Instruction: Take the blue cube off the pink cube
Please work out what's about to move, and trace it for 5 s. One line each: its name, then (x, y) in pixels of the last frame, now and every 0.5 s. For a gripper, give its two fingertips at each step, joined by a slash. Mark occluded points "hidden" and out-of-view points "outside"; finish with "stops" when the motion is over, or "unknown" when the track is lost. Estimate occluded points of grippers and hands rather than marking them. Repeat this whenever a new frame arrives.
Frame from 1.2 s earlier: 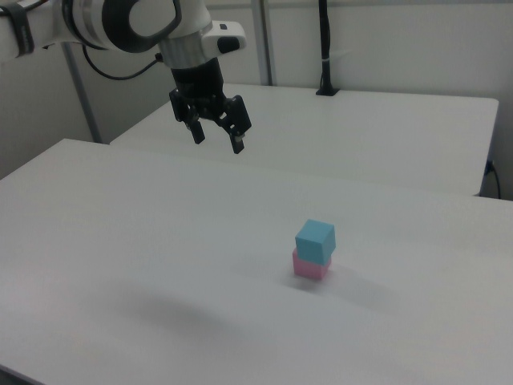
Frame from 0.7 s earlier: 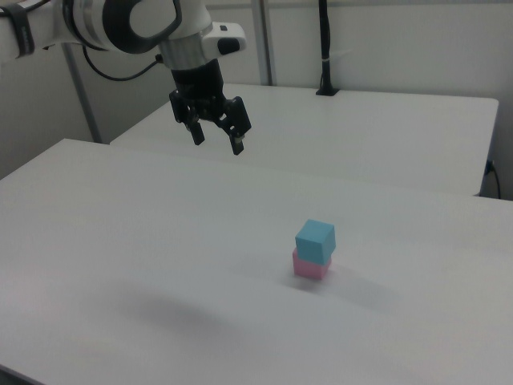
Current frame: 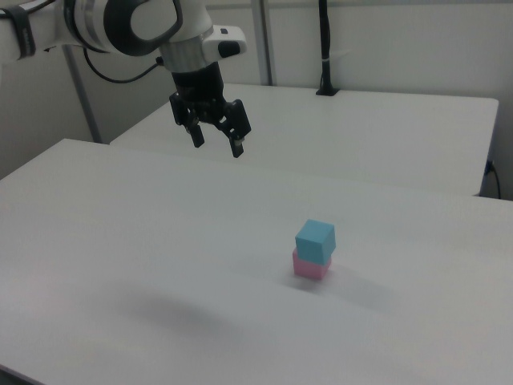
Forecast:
blue cube: (316, 242) (316, 242) (316, 242) (316, 242) (316, 242) (316, 242) (318, 240) (321, 237) (350, 283) (379, 329) (406, 370)
gripper: (237, 154)/(201, 145) (238, 157)/(201, 149) (251, 168)/(210, 163) (296, 205)/(255, 200) (316, 227)/(279, 219) (329, 241)/(293, 231) (326, 249)/(300, 241) (326, 243)/(305, 238) (354, 257)/(329, 253) (406, 336)/(375, 330) (423, 383)/(392, 375)

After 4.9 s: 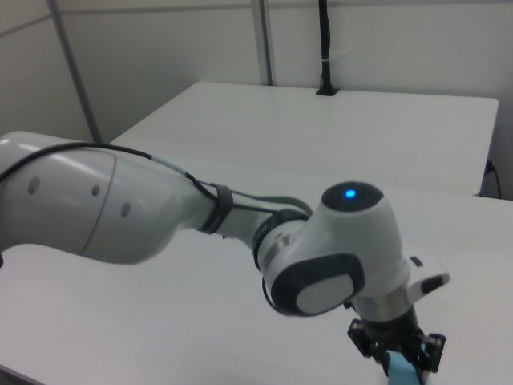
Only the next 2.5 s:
gripper: (424, 381)/(393, 373) outside/(384, 376) (427, 352)/(371, 334) (312, 211)/(276, 192) (247, 172)/(218, 154) (234, 162)/(201, 151)

